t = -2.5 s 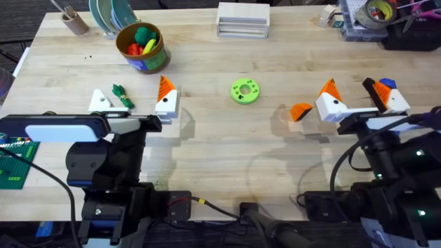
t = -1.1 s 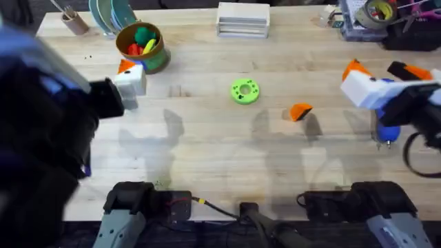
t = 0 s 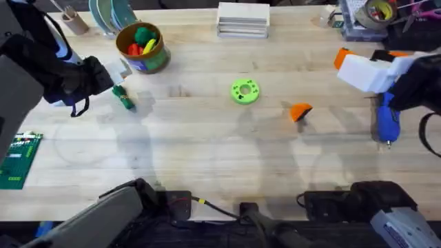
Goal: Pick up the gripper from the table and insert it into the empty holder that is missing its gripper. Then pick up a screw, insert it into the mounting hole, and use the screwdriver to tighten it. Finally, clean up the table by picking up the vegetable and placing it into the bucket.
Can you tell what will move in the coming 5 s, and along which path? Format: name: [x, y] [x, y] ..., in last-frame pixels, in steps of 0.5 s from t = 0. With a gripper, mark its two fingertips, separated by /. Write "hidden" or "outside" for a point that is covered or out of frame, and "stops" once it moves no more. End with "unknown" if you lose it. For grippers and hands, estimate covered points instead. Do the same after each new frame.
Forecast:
left gripper: [86, 69]/[124, 69] [84, 68]/[123, 66] [86, 38]/[143, 36] [103, 33]/[175, 44] [117, 25]/[202, 48] [117, 7]/[207, 35] [121, 18]/[211, 49] [136, 63]/[212, 93] [141, 69]/[211, 94] [154, 84]/[213, 103] [154, 84]/[213, 103]
right gripper: [342, 49]/[376, 52] [342, 49]/[376, 52] [339, 56]/[370, 61] [329, 96]/[348, 103] [320, 129]/[331, 138] [320, 132]/[331, 140] stops

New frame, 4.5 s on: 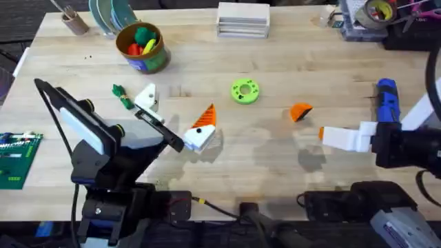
orange gripper fingertip: [300, 112] [300, 112] [300, 112] [300, 112] [300, 112] [300, 112] [300, 112] [300, 112] [300, 112] [300, 112] [307, 99]
left gripper: [154, 84]/[213, 103] [154, 84]/[213, 103] [159, 86]/[216, 110] [186, 98]/[232, 143] [197, 105]/[237, 160] [198, 106]/[237, 163] stops
right gripper: [320, 133]/[331, 141] [320, 133]/[331, 141] [320, 133]/[331, 141] [320, 133]/[331, 141] [320, 132]/[331, 141] [317, 111]/[327, 120] [297, 114]/[309, 118] [294, 116]/[307, 112] [294, 116]/[307, 112] [295, 115]/[304, 113] [304, 100]/[309, 100]

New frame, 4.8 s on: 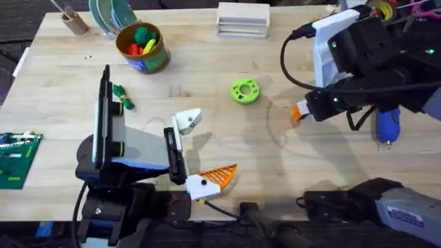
orange gripper fingertip: [301, 112] [316, 81] [277, 92] [238, 103] [214, 112] [211, 117] [207, 119] [200, 114] [193, 111] stops
left gripper: [201, 109]/[237, 164] [201, 108]/[237, 164] [200, 107]/[237, 163] [199, 107]/[236, 161] [197, 105]/[236, 159] [195, 104]/[236, 155] [192, 102]/[235, 151] [187, 98]/[232, 143] stops
right gripper: [298, 113]/[302, 112] [314, 81]/[319, 83] [276, 90]/[281, 95] [238, 100]/[243, 107] [215, 107]/[219, 115] [212, 112]/[216, 120] [208, 114]/[213, 122] [199, 108]/[204, 116] [193, 104]/[197, 113] [189, 102]/[193, 111] [188, 102]/[193, 111]

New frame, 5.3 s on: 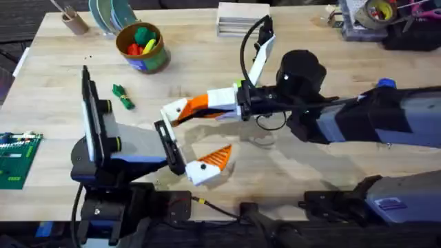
orange gripper fingertip: [191, 111] [203, 122] stops
left gripper: [187, 99]/[232, 144] [223, 124]/[237, 165] stops
right gripper: [188, 104]/[193, 113] [190, 127]/[197, 136] [208, 83]/[215, 97] [222, 50]/[232, 63] [226, 55]/[239, 64] [230, 74]/[242, 77] [234, 93]/[245, 90] [236, 100]/[245, 95] [238, 99]/[244, 96] [240, 98]/[244, 96] [244, 98]/[246, 96]

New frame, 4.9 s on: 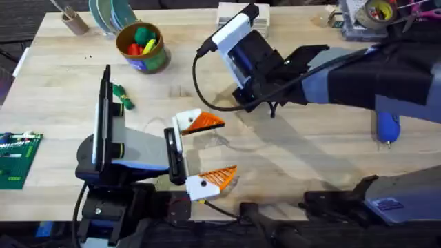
right gripper: [243, 98]/[246, 96] [245, 98]/[248, 96] [247, 86]/[250, 85] [242, 77]/[245, 75] [213, 91]/[215, 90] [195, 113]/[197, 112] [193, 116]/[196, 114] [191, 118]/[194, 116] [190, 119]/[193, 118] [189, 120]/[194, 118] [184, 119]/[196, 114]

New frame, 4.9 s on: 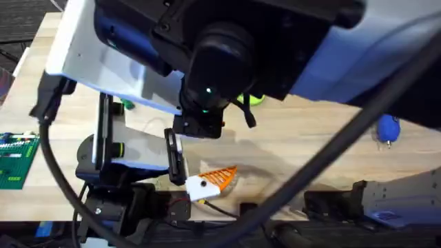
orange gripper fingertip: [203, 122] [203, 122] [206, 132] [209, 140] stops
small black screw: hidden [191, 120] [193, 130] [195, 139] stops
left gripper: [225, 125]/[237, 165] [225, 125]/[237, 165] [228, 134]/[234, 153] [230, 141]/[231, 145] stops
right gripper: [187, 121]/[196, 118] [172, 112]/[195, 101] [206, 55]/[233, 41] [337, 15]/[365, 8] [394, 52]/[431, 55] [386, 77]/[426, 80] [368, 94]/[408, 96] [368, 95]/[405, 98] [368, 96]/[402, 100] [367, 100]/[398, 103] [370, 101]/[395, 103]

